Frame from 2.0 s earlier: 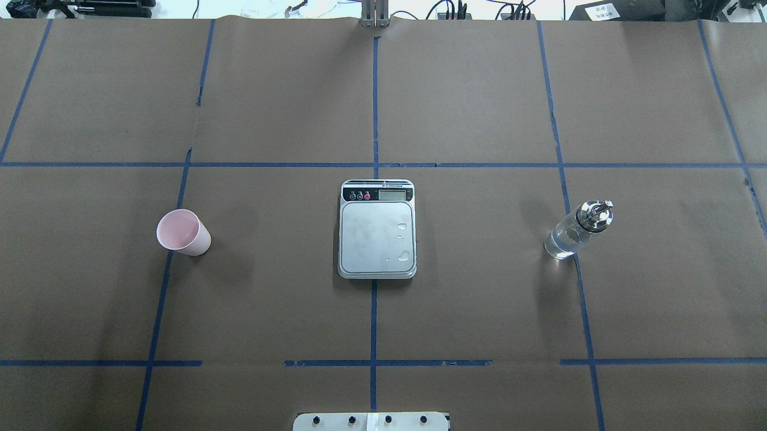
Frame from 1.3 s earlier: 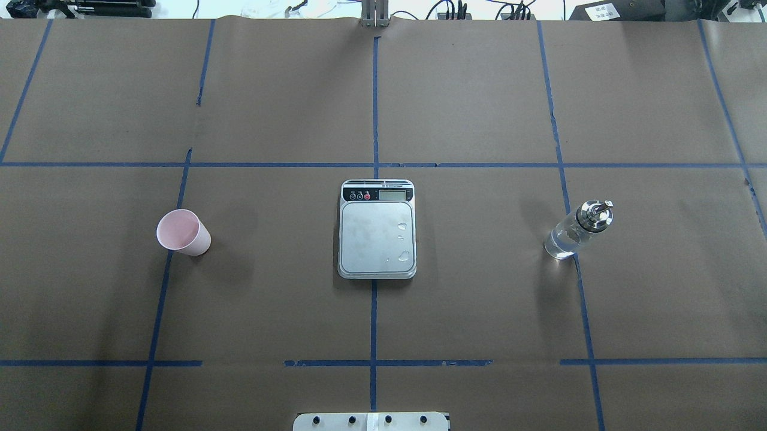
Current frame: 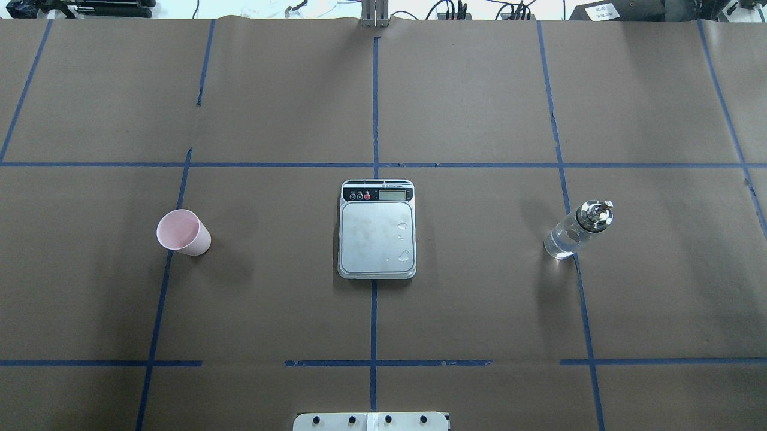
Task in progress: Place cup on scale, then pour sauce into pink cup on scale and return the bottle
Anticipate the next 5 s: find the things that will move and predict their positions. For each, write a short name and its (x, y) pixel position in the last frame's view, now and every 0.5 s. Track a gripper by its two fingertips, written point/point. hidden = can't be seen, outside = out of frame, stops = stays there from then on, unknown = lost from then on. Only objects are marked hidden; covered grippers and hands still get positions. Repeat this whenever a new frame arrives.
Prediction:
pink cup: (183, 232) (183, 232) (183, 232) (183, 232) (183, 232) (184, 232) (186, 229) (217, 223) (297, 209) (353, 208) (363, 209)
robot's left gripper: outside outside (81, 184)/(113, 192) (119, 213)/(150, 214) (152, 236)/(179, 236) (161, 241)/(185, 241) (175, 242)/(176, 242) (195, 225)/(196, 225) (279, 210)/(280, 210) (345, 218)/(347, 218) (352, 218)/(354, 218)

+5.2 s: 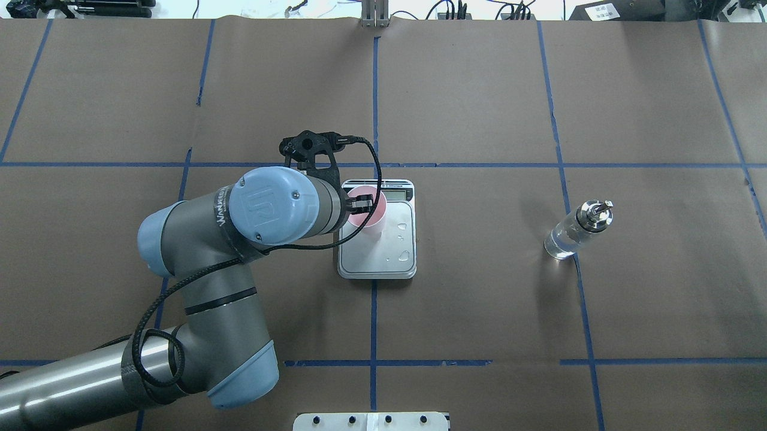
robot's left gripper: (354, 221)/(355, 221) (361, 225)/(363, 225) (352, 227)/(374, 224) (325, 215)/(376, 215) (207, 162)/(258, 180) (11, 113)/(59, 137) outside outside outside stops
robot's right gripper: outside outside outside outside (758, 123)/outside (692, 139)/(736, 140) (636, 171)/(684, 176) (623, 219)/(681, 224) (603, 249)/(661, 251) (575, 257)/(626, 258) (554, 251)/(601, 252)

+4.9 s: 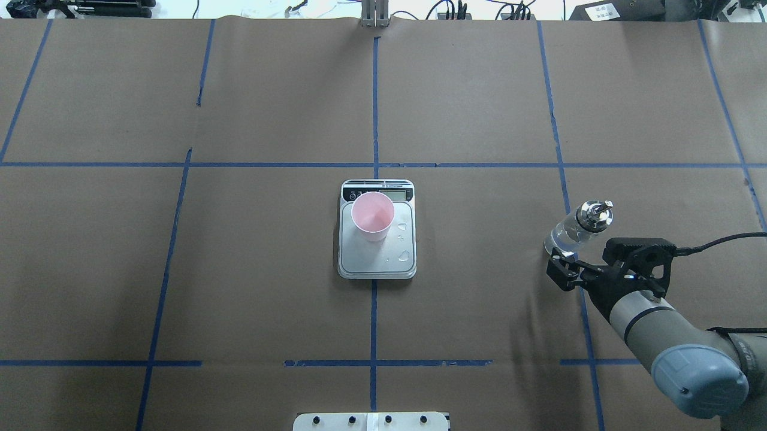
clear glass bottle with metal spout: (578, 230) (578, 230) (578, 230) (578, 229) (580, 228) (579, 226) (575, 224) (572, 220) (571, 201) (563, 173) (534, 154)
robot's right gripper: (557, 252)/(604, 252) (554, 251)/(600, 251) (549, 245)/(595, 244) (556, 234)/(603, 233) (561, 226)/(609, 227) (557, 223)/(604, 224) (554, 221)/(598, 221) (552, 210)/(585, 209) (552, 187)/(586, 180) (542, 166)/(577, 154) (520, 157)/(553, 142)

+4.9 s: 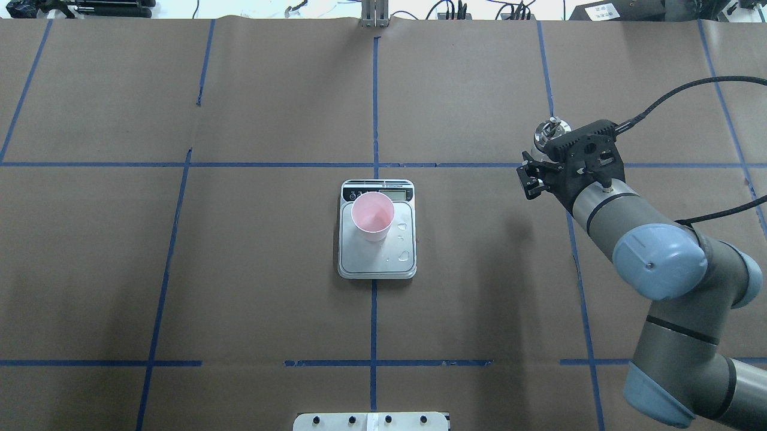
clear glass bottle with metal spout: (544, 152) (499, 163) (481, 181) (473, 184) (462, 179) (456, 171) (458, 163) (460, 156) (461, 152) stops
robot's right gripper: (526, 156)/(560, 142) (481, 172)/(512, 155) (466, 186)/(492, 168) (464, 187)/(485, 166) (444, 178)/(460, 158) (445, 174)/(458, 156) (448, 165)/(458, 147) (450, 157)/(457, 141) (455, 153)/(461, 137) stops

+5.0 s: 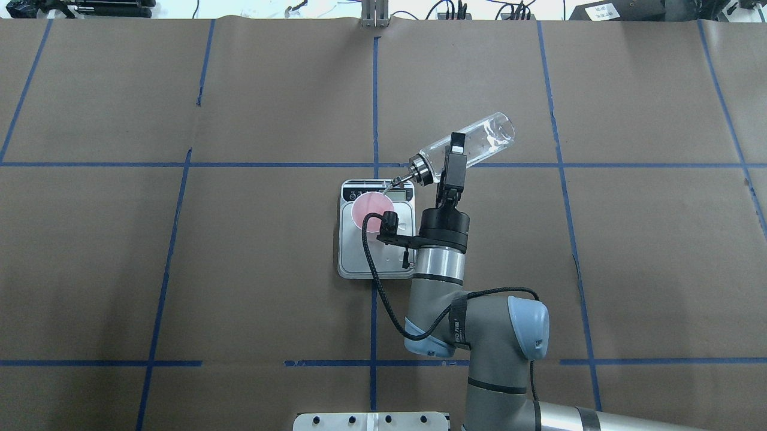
clear glass bottle with metal spout: (464, 147) (464, 147) (465, 146) (464, 149) (460, 156) (457, 163) (447, 179) (441, 193) (441, 201) (494, 207) (537, 210)
robot's right gripper: (453, 149)/(458, 135) (453, 148)/(458, 134) (454, 148)/(459, 134) (454, 148)/(459, 134) (453, 148)/(458, 135) (446, 166)/(456, 151) (432, 186)/(450, 166) (421, 200)/(452, 179) (420, 207)/(459, 196) (488, 205)/(524, 197) (522, 210)/(555, 204)

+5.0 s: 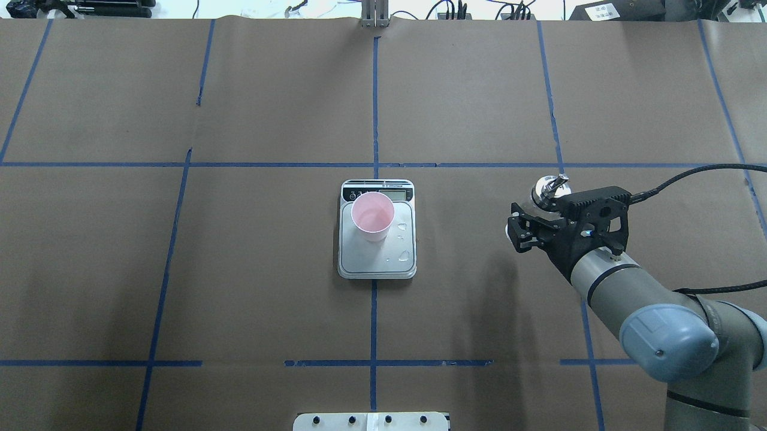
clear glass bottle with metal spout: (537, 210) (569, 216) (579, 219) (576, 220) (571, 223) (567, 225) stops
robot's right gripper: (524, 211)/(557, 205) (553, 213)/(586, 208) (559, 215)/(592, 210) (557, 216)/(589, 211) (553, 215)/(586, 211) (549, 216)/(588, 212) (544, 222)/(590, 216) (536, 252)/(581, 243) (552, 274)/(596, 264) (586, 274)/(631, 258) (678, 231)/(721, 210)

